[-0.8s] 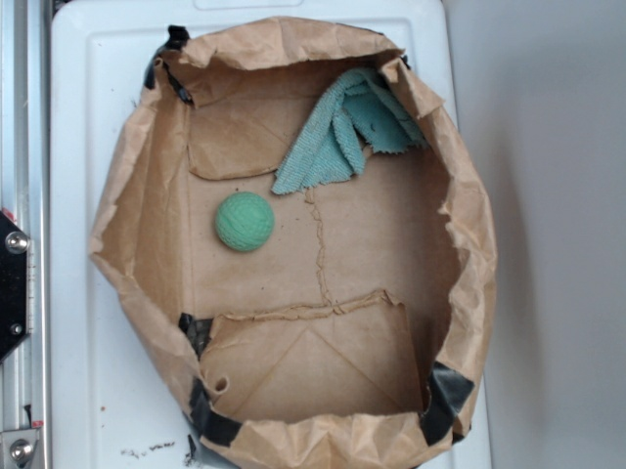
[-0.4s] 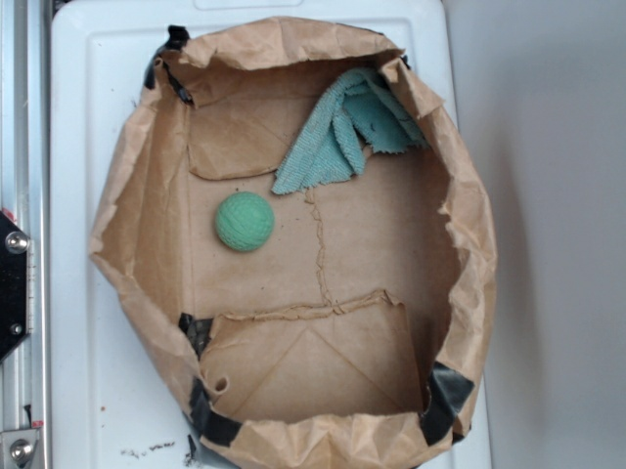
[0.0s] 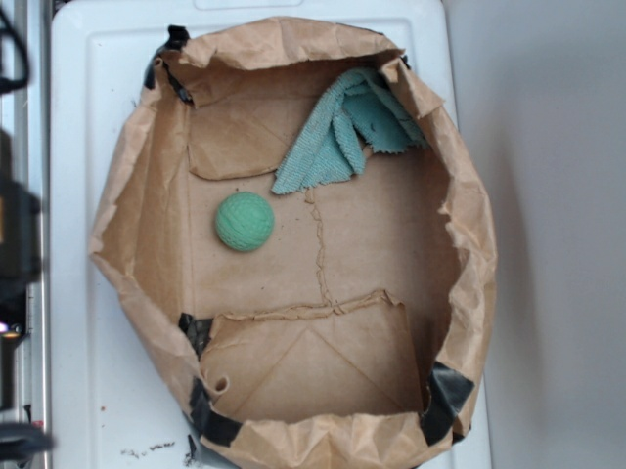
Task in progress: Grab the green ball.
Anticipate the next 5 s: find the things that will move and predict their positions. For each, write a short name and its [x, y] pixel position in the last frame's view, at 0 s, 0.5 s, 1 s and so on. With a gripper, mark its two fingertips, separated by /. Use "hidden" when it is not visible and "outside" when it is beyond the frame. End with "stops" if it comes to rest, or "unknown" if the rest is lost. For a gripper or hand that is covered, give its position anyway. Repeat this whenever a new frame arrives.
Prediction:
robot's right gripper: [50, 167]/[48, 317] [226, 128]/[236, 255] [275, 121]/[286, 236] [277, 114]/[289, 228] [278, 115]/[289, 228] [280, 114]/[286, 215] [285, 128]/[291, 223] [281, 148]/[293, 235] [296, 150]/[309, 233] [300, 158]/[312, 218] [296, 172]/[306, 222]

